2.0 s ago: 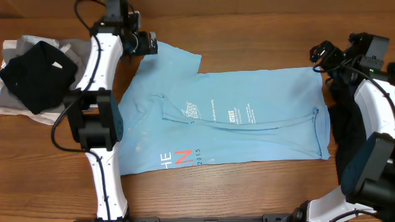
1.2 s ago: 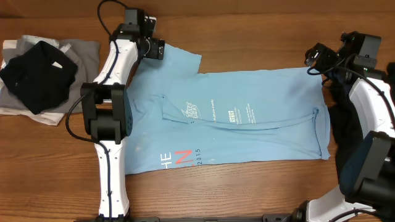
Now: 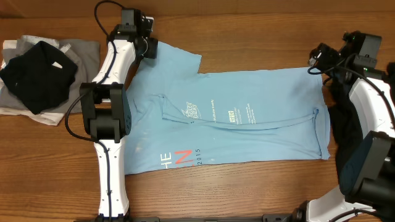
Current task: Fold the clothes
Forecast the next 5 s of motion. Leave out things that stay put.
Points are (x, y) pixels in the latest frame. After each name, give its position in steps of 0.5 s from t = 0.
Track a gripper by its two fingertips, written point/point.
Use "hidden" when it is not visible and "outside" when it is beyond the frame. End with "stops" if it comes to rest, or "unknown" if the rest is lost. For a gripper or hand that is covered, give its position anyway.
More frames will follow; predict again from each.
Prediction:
light blue T-shirt: (215, 116) (215, 116) (215, 116) (215, 116) (215, 116) (215, 116) (215, 116) (215, 117) (218, 119) (219, 123) (220, 128)
robot's left gripper: (145, 48)/(156, 49) (148, 48)/(153, 48) (151, 47)/(151, 47) (151, 47)/(151, 47) (151, 47)/(151, 47) (151, 46)/(151, 46) (150, 48)/(150, 48) (143, 44)/(144, 44) (136, 62)/(136, 62) (127, 79)/(127, 79) (126, 88)/(126, 88)
robot's right gripper: (312, 54)/(333, 66) (307, 65)/(327, 74) (305, 63)/(324, 72) (305, 64)/(324, 72) (301, 68)/(318, 73) (313, 72)/(313, 72) (315, 72)/(315, 72) (318, 73)/(318, 73) (334, 82)/(334, 82) (331, 85)/(331, 85) (338, 93)/(338, 93)

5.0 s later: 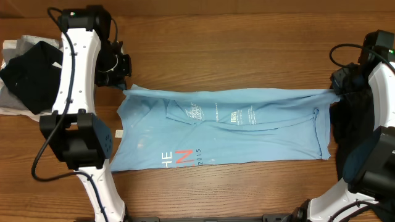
light blue T-shirt: (220, 128) (220, 131) (219, 134) (218, 135) (219, 135) (219, 135) (219, 135) (219, 135) (219, 135) (219, 135) (216, 135)
robot's left gripper: (126, 88)/(126, 88) (124, 99)/(124, 99) (124, 115)/(124, 115) (129, 126)/(130, 126) (126, 129)/(130, 129) (117, 126)/(143, 121) (150, 105)/(162, 104) (173, 106)/(173, 106) (170, 126)/(170, 126) (163, 131)/(163, 131) (157, 129)/(157, 129)
robot's right gripper: (338, 93)/(338, 93) (343, 106)/(343, 106) (343, 112)/(343, 112) (351, 118)/(351, 118) (351, 115)/(356, 121) (342, 104)/(365, 128) (328, 96)/(352, 118) stops

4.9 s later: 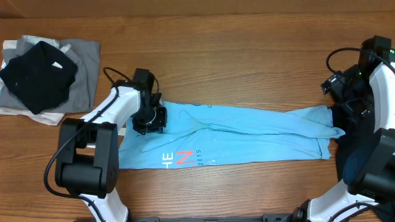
light blue T-shirt: (219, 135) (201, 135) (188, 136) (176, 137) (165, 139) stops
robot's left gripper: (160, 130)/(160, 130) (135, 126)/(136, 126) (109, 131)/(109, 130) (91, 137)/(91, 137) (90, 107)/(92, 106) (84, 94)/(112, 79) (84, 93)/(112, 79) stops
robot's right gripper: (325, 95)/(349, 117) (325, 95)/(349, 117) (323, 95)/(347, 117) (314, 91)/(339, 111) (307, 93)/(333, 112) (297, 109)/(319, 120) (264, 133)/(279, 136) (258, 140)/(273, 142) (255, 139)/(272, 142) (259, 138)/(269, 139) (257, 136)/(271, 139)

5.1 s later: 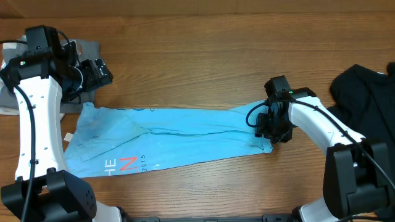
light blue T-shirt: (164, 139) (164, 139) (164, 139) (164, 139) (164, 139) (164, 139) (164, 139) (169, 139) (177, 140) stops
robot's left gripper: (83, 91)/(111, 76) (98, 88)/(125, 79) (118, 82)/(147, 79) (117, 81)/(147, 78) stops
robot's right gripper: (257, 136)/(271, 139) (259, 135)/(273, 138) (266, 134)/(279, 137) (263, 135)/(273, 137) (253, 136)/(266, 137) (255, 140)/(266, 141) (266, 140)/(273, 141) (280, 142)/(285, 143) (290, 141)/(303, 144) (287, 134)/(316, 141) (290, 134)/(319, 144)

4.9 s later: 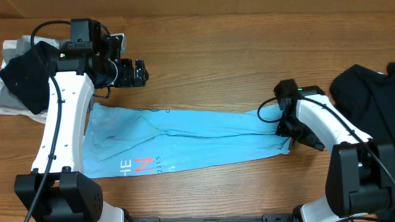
light blue T-shirt: (179, 140) (179, 140) (179, 140) (179, 140) (179, 140) (179, 140) (180, 140) (187, 139) (189, 139) (183, 139) (181, 139)
robot's right gripper: (292, 137)/(321, 147) (292, 121)/(319, 135) (284, 112)/(307, 124) (290, 118)/(308, 130) (282, 121)/(298, 134) (273, 124)/(285, 135) (275, 133)/(275, 133) (290, 130)/(290, 130) (279, 124)/(279, 125) (255, 129)/(260, 130) (248, 128)/(260, 131)

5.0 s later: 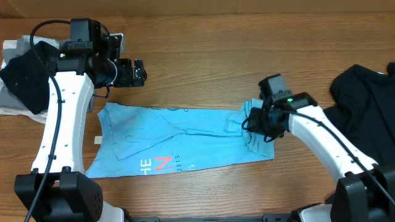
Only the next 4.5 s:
robot's right gripper: (248, 128)/(260, 131) (254, 123)/(267, 127) (249, 135)/(257, 137) (253, 143)/(253, 143) (242, 146)/(246, 147) (241, 127)/(261, 132) (249, 118)/(267, 122) (252, 135)/(254, 135) (239, 142)/(241, 142) (231, 152)/(231, 152)

